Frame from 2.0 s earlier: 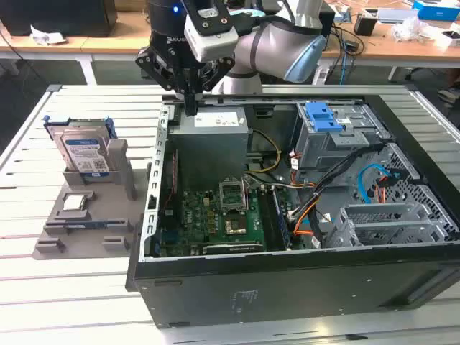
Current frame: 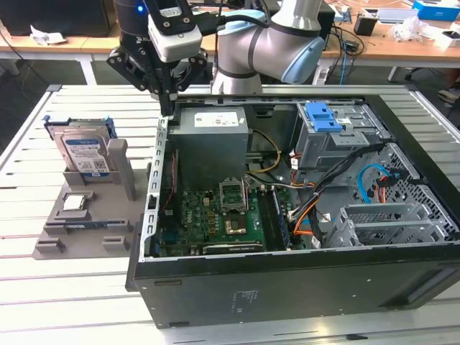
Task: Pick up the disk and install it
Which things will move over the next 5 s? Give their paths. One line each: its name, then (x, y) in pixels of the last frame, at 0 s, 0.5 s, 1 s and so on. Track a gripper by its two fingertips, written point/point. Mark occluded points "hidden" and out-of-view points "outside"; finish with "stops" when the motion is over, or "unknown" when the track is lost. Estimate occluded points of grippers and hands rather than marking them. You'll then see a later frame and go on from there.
gripper: (174, 113)/(173, 113) (171, 113)/(171, 113) (167, 113)/(167, 113) (161, 113)/(160, 113) (154, 114)/(153, 114) (147, 114)/(146, 114) (138, 114)/(137, 114) (132, 114)/(132, 114) (126, 114)/(126, 114) (119, 114)/(118, 114) (113, 114)/(113, 114)

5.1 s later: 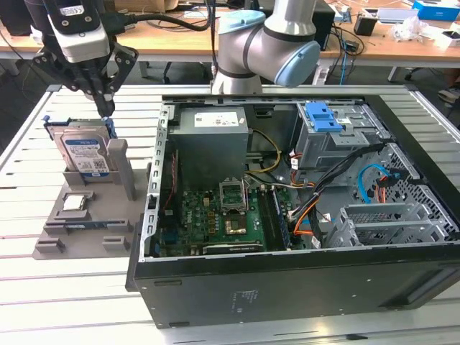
gripper: (112, 114)/(111, 114) (109, 114)/(109, 114) (103, 114)/(103, 114) (93, 115)/(92, 115) (78, 115)/(78, 115) (69, 115)/(69, 115) (61, 115)/(60, 115) (53, 114)/(52, 114) stops

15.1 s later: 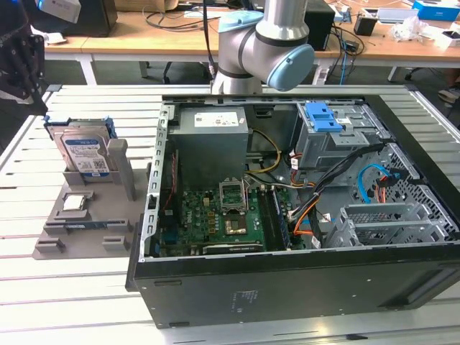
gripper: (41, 115)/(41, 115) (41, 115)/(41, 115) (41, 115)/(41, 115) (42, 114)/(40, 117) (45, 107)/(36, 122) (45, 105)/(35, 123) (51, 96)/(41, 113) (55, 89)/(46, 105) (57, 85)/(48, 101) (59, 83)/(50, 99) (62, 85)/(54, 100)

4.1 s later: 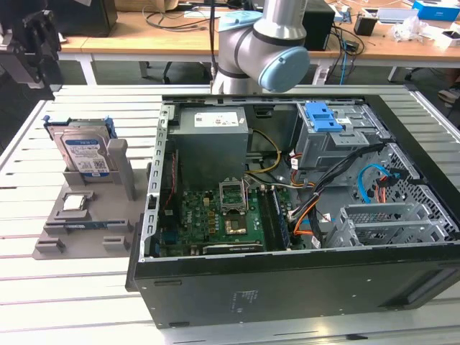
gripper: (58, 85)/(49, 100) (59, 83)/(51, 98) (62, 85)/(54, 100) (65, 90)/(57, 105) (64, 95)/(56, 110) (62, 104)/(54, 120) (64, 109)/(56, 125) (66, 114)/(59, 130) (69, 117)/(63, 133) (72, 123)/(66, 139) (74, 128)/(69, 144)

